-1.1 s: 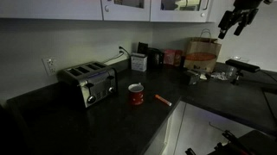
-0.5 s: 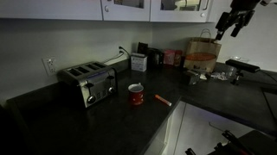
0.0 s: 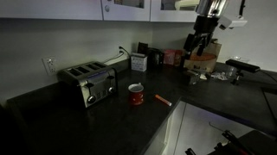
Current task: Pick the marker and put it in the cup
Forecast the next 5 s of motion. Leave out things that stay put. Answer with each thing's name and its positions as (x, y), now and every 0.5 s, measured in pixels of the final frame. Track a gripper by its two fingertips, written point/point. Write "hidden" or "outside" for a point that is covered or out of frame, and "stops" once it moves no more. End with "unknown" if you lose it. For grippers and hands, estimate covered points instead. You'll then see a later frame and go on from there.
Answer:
orange marker: (163, 100) (163, 100) (163, 100) (163, 100) (163, 100) (163, 98) (161, 91) (159, 85) (155, 79) (152, 75) (151, 75)
gripper: (198, 55)/(187, 59) (181, 73)/(173, 78) (170, 82)/(161, 88) (164, 91)/(156, 96) (163, 92)/(156, 97) (162, 94)/(158, 98) (158, 92)/(157, 93) (151, 69)/(150, 70) (147, 65)/(147, 65) (147, 70)/(147, 70) (147, 70)/(148, 70)

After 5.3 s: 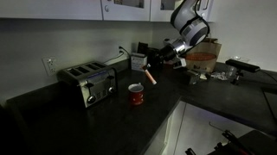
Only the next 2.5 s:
orange marker: (150, 75) (139, 78) (133, 81) (134, 87) (135, 93) (135, 93)
gripper: (143, 70)/(144, 70) (134, 73)/(134, 73) (129, 76)/(129, 76) (128, 78)/(128, 79) (128, 74)/(128, 75) (133, 74)/(131, 74)

